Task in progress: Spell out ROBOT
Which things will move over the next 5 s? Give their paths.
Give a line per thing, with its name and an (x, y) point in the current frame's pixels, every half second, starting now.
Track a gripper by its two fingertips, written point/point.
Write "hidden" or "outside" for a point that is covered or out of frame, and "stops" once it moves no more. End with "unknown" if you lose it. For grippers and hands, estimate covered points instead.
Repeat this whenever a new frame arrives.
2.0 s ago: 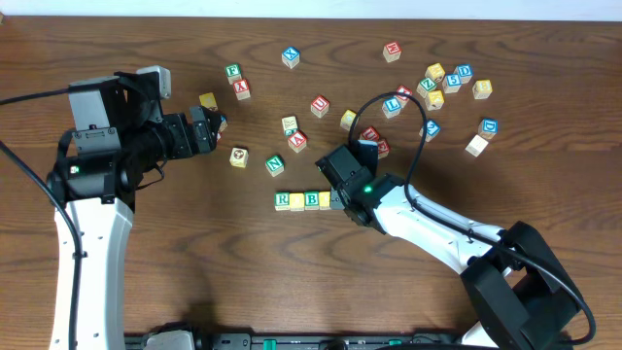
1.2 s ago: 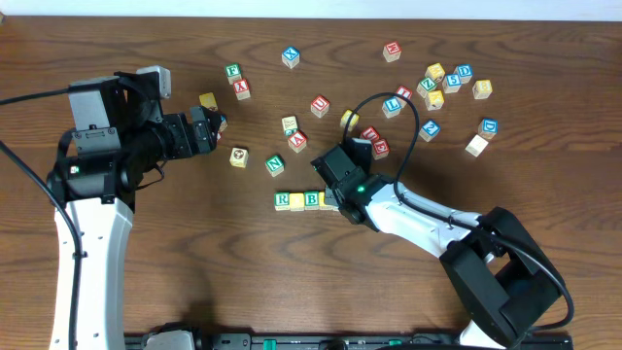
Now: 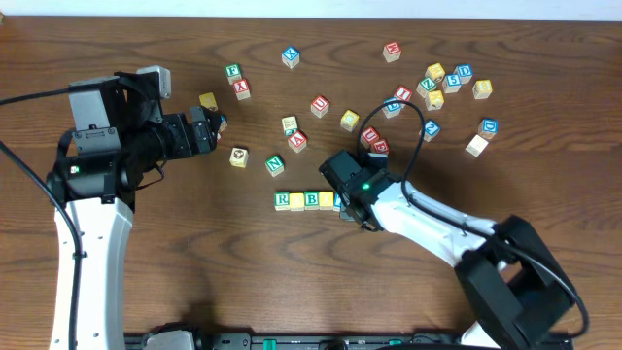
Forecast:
robot's right gripper: (370, 204)/(370, 204) (365, 203)/(365, 203) (360, 207)/(360, 207) (358, 205)/(358, 205) (356, 203)/(356, 203) (353, 198)/(353, 198) (351, 196)/(351, 196) (358, 194)/(358, 194) (387, 179)/(387, 179) (394, 165)/(448, 177) (399, 164)/(453, 177)

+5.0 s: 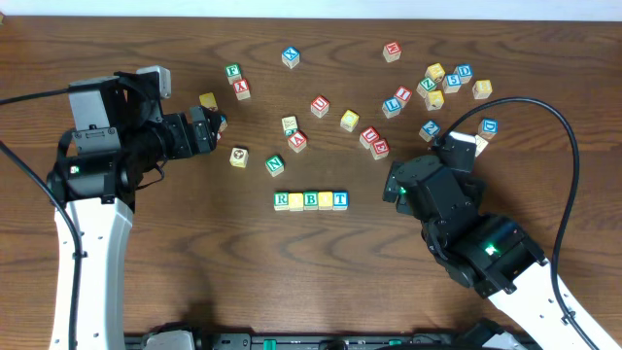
robot's left gripper: (171, 122)/(218, 118) (171, 122)/(218, 118) (157, 152)/(208, 145) (151, 177)/(206, 174) (138, 187)/(194, 181) (152, 200)/(203, 194) stops
robot's right gripper: (399, 164)/(453, 177) (399, 164)/(453, 177) (399, 165)/(453, 177) (399, 164)/(454, 177) (399, 164)/(454, 177) (399, 164)/(454, 177) (399, 164)/(454, 177) (399, 164)/(454, 177) (406, 132)/(456, 148) (445, 181)/(499, 181) (452, 197)/(506, 198)

